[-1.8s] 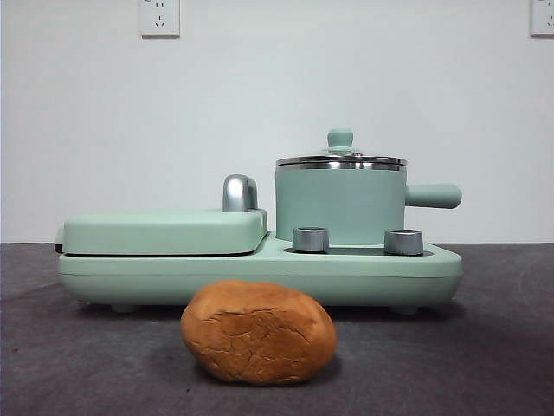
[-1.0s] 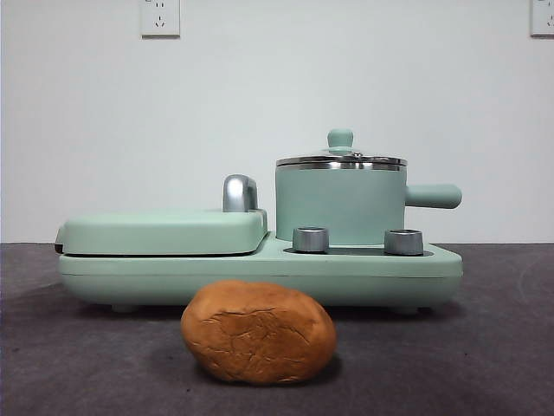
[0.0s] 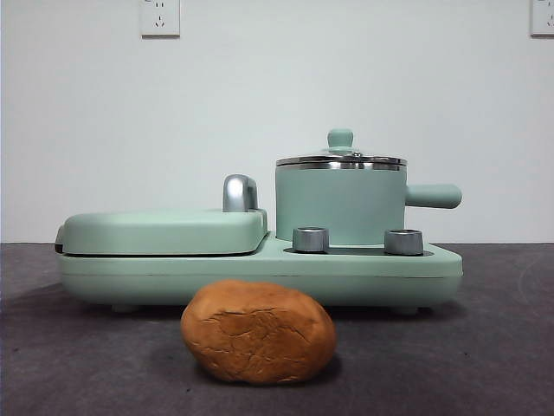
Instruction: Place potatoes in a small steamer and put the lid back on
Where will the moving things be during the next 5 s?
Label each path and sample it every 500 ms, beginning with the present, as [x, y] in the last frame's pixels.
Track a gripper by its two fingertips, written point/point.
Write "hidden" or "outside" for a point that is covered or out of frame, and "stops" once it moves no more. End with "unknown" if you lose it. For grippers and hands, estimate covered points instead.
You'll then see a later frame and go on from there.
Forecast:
glass lid with green knob: [341, 153] [341, 153] [341, 153] [341, 153] [341, 153] [341, 153] [341, 153] [341, 152] [341, 151] [333, 129] [302, 51]
left gripper: outside [103, 4]/[122, 1] [209, 51]/[228, 44] [292, 93]/[313, 86] [322, 122]/[348, 117] [326, 133]/[356, 128] [329, 140]/[360, 134] [333, 144]/[359, 139] [338, 145]/[357, 142] [332, 120]/[349, 117] [316, 47]/[333, 42]

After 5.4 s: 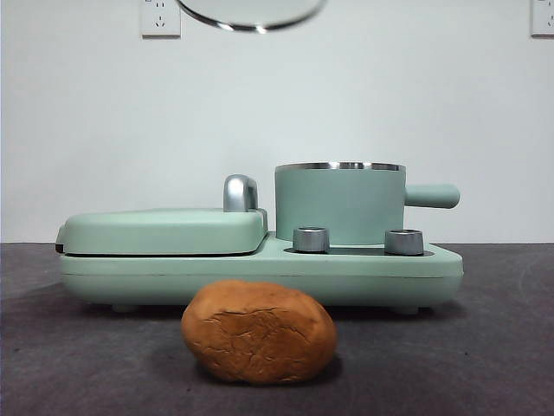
brown potato: [258, 332] [258, 332] [258, 332] [258, 332] [258, 332] [258, 332] [273, 255] [307, 70] hidden [327, 63] [331, 149]
glass lid with green knob: [250, 3] [135, 0] [58, 8] [40, 0] [40, 2] [40, 2] [40, 2] [40, 2] [40, 2] [40, 3] [42, 7]
right gripper: outside outside [481, 28]/[497, 43] [350, 128]/[369, 139] [275, 234]/[303, 225] [270, 315]/[302, 293] [295, 264]/[333, 245] [323, 67]/[370, 67] outside [326, 61]/[361, 57] [331, 147]/[361, 143]

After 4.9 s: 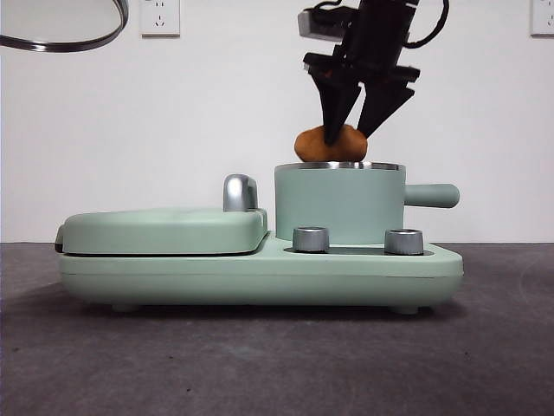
brown potato: [331, 145] [337, 178] hidden hidden hidden hidden hidden hidden hidden hidden hidden
glass lid with green knob: [42, 7] [42, 8] [45, 5] [63, 5] [100, 15] [147, 29] [246, 39] [304, 73] [323, 115] [329, 128] [336, 133]
left gripper: outside outside outside outside outside [147, 4]/[165, 0] [244, 19]/[260, 12] [304, 58]/[320, 52] [323, 104]/[339, 98] [329, 117]/[344, 112] [336, 123]/[352, 118]
right gripper: [330, 143]/[360, 139] [339, 176]/[366, 171] [351, 83]/[388, 87] outside outside outside outside outside outside outside outside

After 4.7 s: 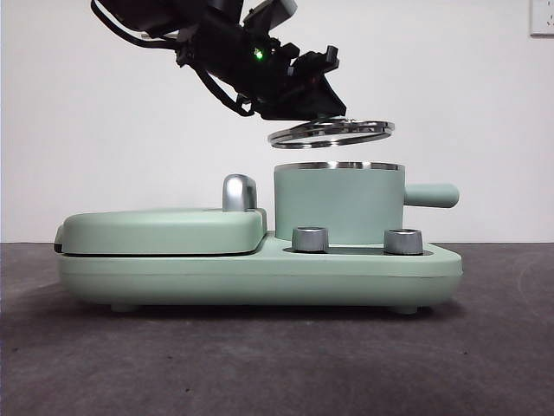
glass lid with green knob: [331, 127] [339, 136] [338, 145] [339, 150] stops
left gripper: [330, 117]/[345, 112] [339, 126]/[354, 121] [338, 137]/[354, 132] [338, 144]/[355, 140] [334, 146]/[356, 143] [313, 119]/[343, 112] [245, 63]/[276, 39] [111, 75]/[146, 45] [25, 73]/[65, 33] [1, 70]/[17, 26] [0, 62]/[8, 18]

